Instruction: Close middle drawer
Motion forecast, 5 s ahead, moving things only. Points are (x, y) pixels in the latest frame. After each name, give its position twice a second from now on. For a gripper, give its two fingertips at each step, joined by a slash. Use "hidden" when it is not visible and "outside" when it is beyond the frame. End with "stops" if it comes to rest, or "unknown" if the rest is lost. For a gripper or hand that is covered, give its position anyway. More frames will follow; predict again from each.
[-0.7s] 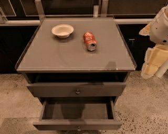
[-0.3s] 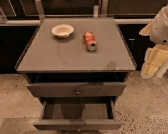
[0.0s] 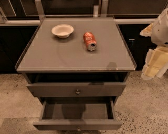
robot gripper: (140, 34)/(144, 77) (137, 49)/(139, 98) (128, 69)/(128, 112) (115, 92)/(116, 123) (102, 114)/(103, 133) (99, 122)/(98, 133) (95, 130)/(94, 133) (104, 131)/(103, 133) (109, 132)/(108, 133) (112, 132)/(111, 133) (111, 129)/(110, 131)

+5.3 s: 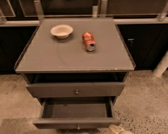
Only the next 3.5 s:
gray drawer with metal knob: (77, 111) (78, 108) (78, 103) (78, 100) (78, 98) stops
robot gripper: (111, 125)/(109, 128) (108, 119)/(107, 122) (105, 113)/(104, 115) (104, 108)/(103, 110) (102, 104)/(101, 107) (107, 108)/(106, 110) (115, 113)/(114, 115) (117, 117)/(116, 119)

